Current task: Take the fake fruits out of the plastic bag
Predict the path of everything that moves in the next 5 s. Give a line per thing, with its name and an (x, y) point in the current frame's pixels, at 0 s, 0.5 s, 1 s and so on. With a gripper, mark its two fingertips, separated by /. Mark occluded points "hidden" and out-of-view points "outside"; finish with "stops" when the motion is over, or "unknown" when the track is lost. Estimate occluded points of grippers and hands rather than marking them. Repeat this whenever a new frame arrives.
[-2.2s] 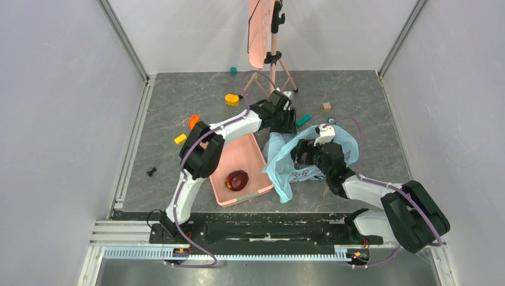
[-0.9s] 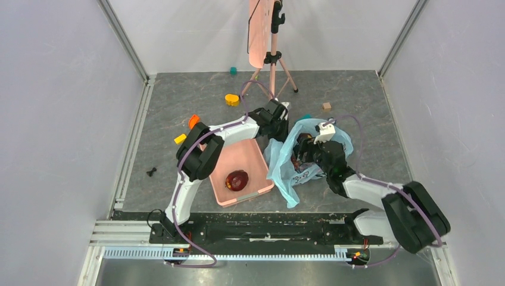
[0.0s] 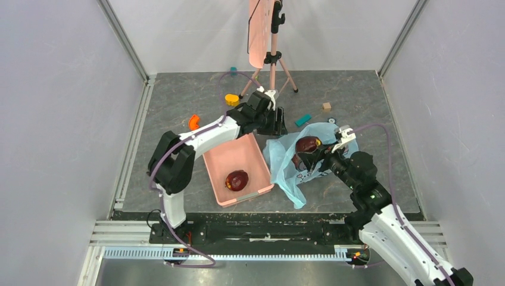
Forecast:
dark red fake apple: (308, 145) (300, 143) (256, 149) (226, 145) (221, 149) stops
robot's left gripper: (274, 132)/(286, 133) (248, 130)/(266, 131) (202, 133)/(224, 133) (185, 142)/(208, 142) (184, 146)/(208, 146) (184, 146)/(208, 146) (188, 145)/(212, 146) (221, 139)/(242, 142) (251, 132)/(271, 135) (260, 132)/(279, 134) (272, 139)/(273, 139)
robot's right gripper: (299, 152)/(313, 146) (296, 148)/(310, 140) (250, 160)/(261, 149) (216, 145)/(228, 137) (216, 155)/(228, 147) (214, 157)/(229, 147) (228, 133)/(246, 121) (296, 155)/(316, 151) (306, 159)/(321, 159) (298, 154)/(313, 154) (291, 152)/(308, 151)

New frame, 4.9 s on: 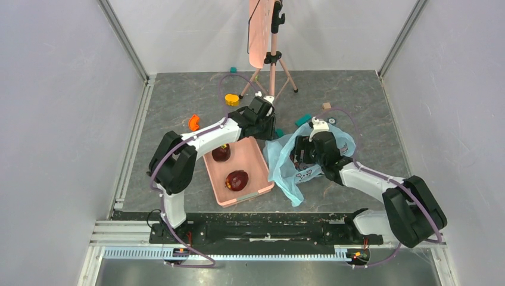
robot's left gripper: (269, 137)/(275, 138) (276, 141)/(276, 141) (276, 143)/(276, 143) (276, 143)/(276, 143) (283, 146)/(283, 146) (286, 150)/(286, 150) (286, 150)/(286, 150) (286, 154)/(286, 154) stops
robot's right gripper: (293, 152)/(309, 150) (288, 153)/(305, 152) (290, 152)/(299, 151) (302, 148)/(311, 147) (294, 161)/(311, 157) (293, 160)/(303, 157) (297, 157)/(312, 154) (306, 173)/(314, 173) (306, 172)/(315, 173) (307, 168)/(314, 171) (306, 165)/(311, 168)

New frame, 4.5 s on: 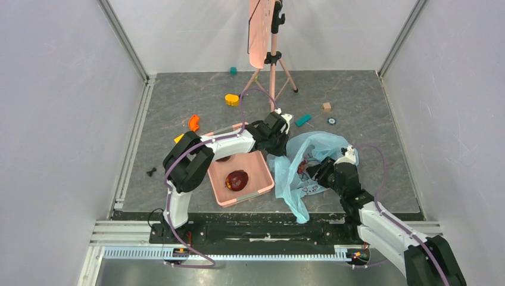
robot's right gripper: (307, 168)/(314, 171) (306, 164)/(311, 168) (308, 168)/(313, 171) (308, 166)/(312, 169) (307, 165)/(310, 167) (308, 162)/(308, 162) (312, 157)/(313, 158) (308, 167)/(313, 169) (304, 167)/(307, 168) (306, 164)/(306, 164) (313, 155)/(313, 155)

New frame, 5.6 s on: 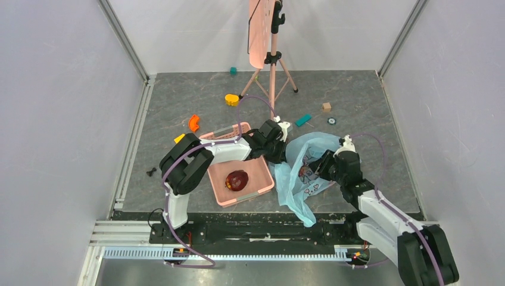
bunch of red fake grapes: (306, 171) (308, 171) (308, 171) (309, 170) (313, 161) (318, 150) (322, 136) (323, 125) (308, 131) (282, 144) (256, 156)
robot's left gripper: (286, 162)/(286, 162) (287, 162)/(287, 162) (288, 163)/(288, 163) (288, 163)/(288, 163) (288, 164)/(288, 164) (287, 165)/(287, 165) (286, 165)/(286, 165) (281, 152)/(292, 157) (261, 133)/(275, 138) (229, 140)/(245, 144) (211, 143)/(228, 146)
robot's right gripper: (309, 164)/(314, 166) (307, 167)/(310, 169) (306, 166)/(308, 167) (306, 166)/(306, 166) (315, 161)/(315, 161) (322, 142)/(322, 142) (333, 123)/(333, 123) (330, 112)/(330, 112) (316, 113)/(316, 113) (278, 131)/(278, 131) (255, 140)/(255, 140)

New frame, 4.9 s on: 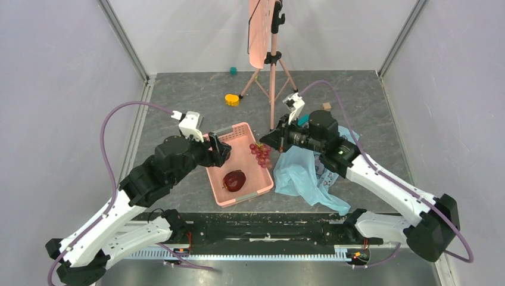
light blue plastic bag: (314, 168) (314, 167) (314, 167) (314, 167) (314, 167) (314, 152) (318, 139) (317, 151) (321, 153) (329, 148) (310, 160)
bunch of red fake grapes: (260, 155) (247, 158) (237, 164) (229, 168) stops
robot's left gripper: (213, 143)/(230, 146) (209, 146)/(227, 149) (209, 147)/(226, 151) (209, 149)/(227, 152) (217, 149)/(235, 153) (218, 149)/(236, 153) (218, 150)/(236, 154) (223, 150)/(240, 155) (228, 153)/(244, 157) stops
robot's right gripper: (261, 138)/(261, 138) (248, 143)/(248, 143) (232, 158)/(233, 157) (236, 146)/(247, 140) (294, 141)/(315, 140) (305, 152)/(307, 152) (316, 109)/(316, 109) (315, 129)/(315, 129) (341, 114)/(341, 114) (311, 134)/(314, 135) (319, 125)/(344, 134)

